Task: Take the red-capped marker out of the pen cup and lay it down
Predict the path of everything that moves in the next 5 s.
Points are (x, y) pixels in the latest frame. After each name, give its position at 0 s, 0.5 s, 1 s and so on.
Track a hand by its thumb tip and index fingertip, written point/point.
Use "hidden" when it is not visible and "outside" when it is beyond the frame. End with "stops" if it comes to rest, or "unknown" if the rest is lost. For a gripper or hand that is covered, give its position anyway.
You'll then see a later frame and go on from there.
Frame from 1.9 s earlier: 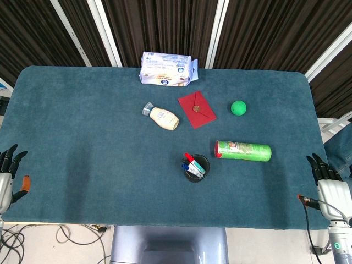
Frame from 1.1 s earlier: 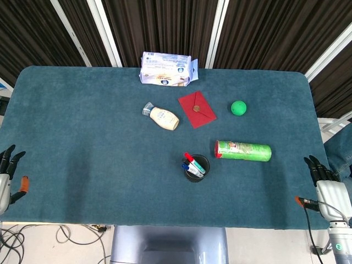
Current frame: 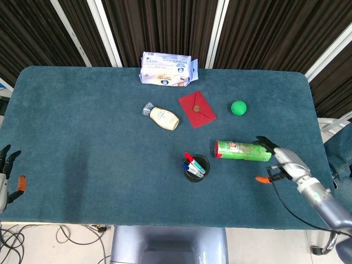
right robot hand: (256, 178)/(252, 142) (219, 168)/(214, 140) (198, 165)/(195, 147) (186, 160)/(185, 149) (183, 157)/(183, 148) (188, 154)/(188, 146) (189, 155)/(190, 149) stops

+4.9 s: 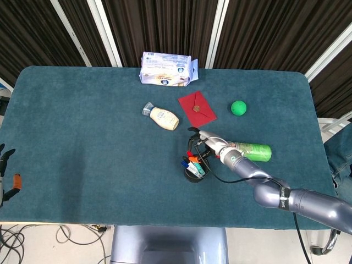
red-capped marker: (196, 162) (195, 162) (195, 162) (199, 151) (219, 137) (238, 142) (251, 161) (250, 170) (238, 174) (227, 177) (227, 177)
right robot hand: (189, 158)/(189, 151) (187, 156)/(189, 150) (187, 156)/(189, 150) (195, 145)/(198, 138) (218, 132)/(222, 124) (238, 137)/(242, 130) (250, 156)/(253, 150) (248, 166)/(251, 160) (240, 168)/(245, 154) (239, 167)/(245, 141) (269, 168)/(270, 128)

